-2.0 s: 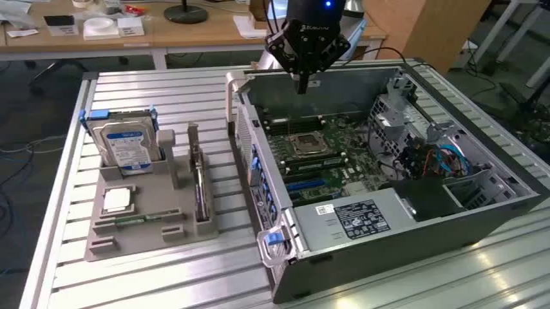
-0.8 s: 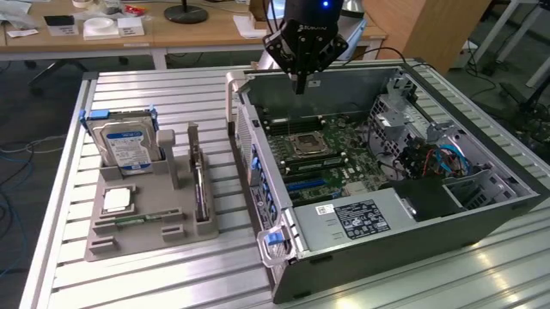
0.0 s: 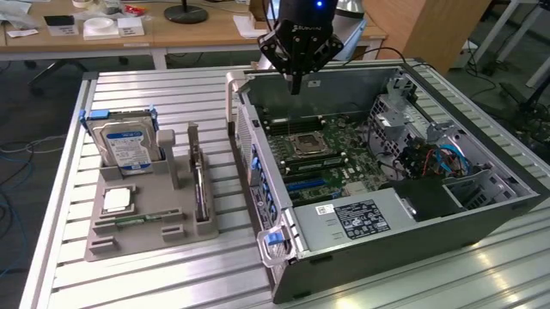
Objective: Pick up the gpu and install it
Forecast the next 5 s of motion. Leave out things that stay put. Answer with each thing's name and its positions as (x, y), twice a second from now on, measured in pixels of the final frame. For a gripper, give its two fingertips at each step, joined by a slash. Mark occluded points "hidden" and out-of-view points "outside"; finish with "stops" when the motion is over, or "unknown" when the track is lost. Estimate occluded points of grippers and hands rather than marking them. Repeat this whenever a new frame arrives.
gripper: (292, 91)/(292, 91) (289, 92)/(288, 92) (285, 92)/(284, 92) (280, 93)/(279, 93) (276, 93)/(275, 93) (272, 93)/(272, 93) (271, 94)/(271, 94) (271, 94)/(270, 94) (270, 94)/(270, 94) (269, 94)/(269, 94) (266, 94)/(265, 94)

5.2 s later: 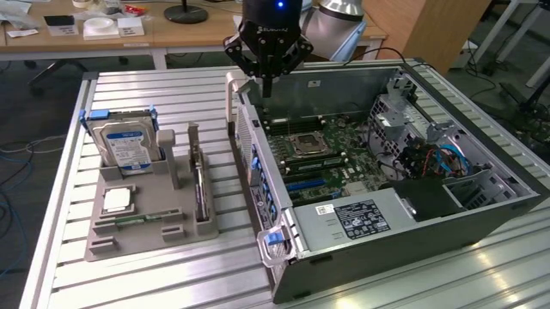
gripper: (264, 95)/(263, 95) (257, 95)/(257, 95) (250, 96)/(249, 96) (241, 98)/(240, 98) (239, 98)/(238, 98) (233, 98)/(233, 98) (225, 99)/(225, 99) (216, 101)/(216, 101) (208, 102)/(207, 102) (201, 104)/(200, 104) (200, 104)/(200, 104)

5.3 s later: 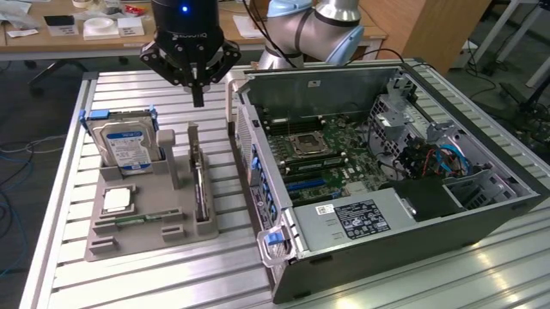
gripper: (198, 104)/(198, 104) (195, 104)/(195, 104) (195, 105)/(194, 105) (194, 107)/(194, 107) (194, 110)/(193, 110) (193, 112)/(193, 112) stops

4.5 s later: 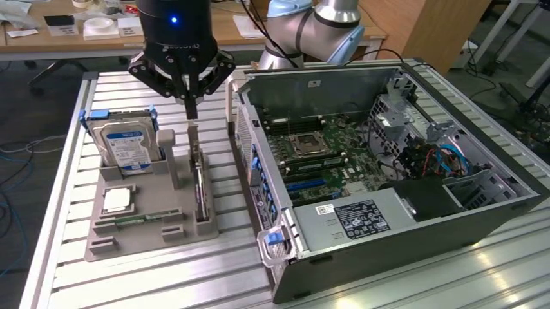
gripper: (192, 116)/(192, 116) (192, 116)/(192, 116) (192, 118)/(192, 118) (191, 118)/(190, 118) (190, 118)/(190, 118) (186, 119)/(185, 119) (186, 123)/(185, 123) (185, 127)/(185, 127) stops

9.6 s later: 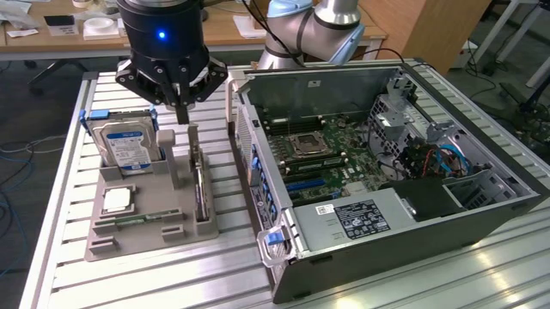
gripper: (183, 120)/(183, 120) (183, 120)/(183, 120) (186, 120)/(181, 120) (194, 119)/(173, 120) (197, 119)/(169, 121) (197, 123)/(170, 125) (198, 128)/(171, 130) (198, 132)/(172, 134) stops

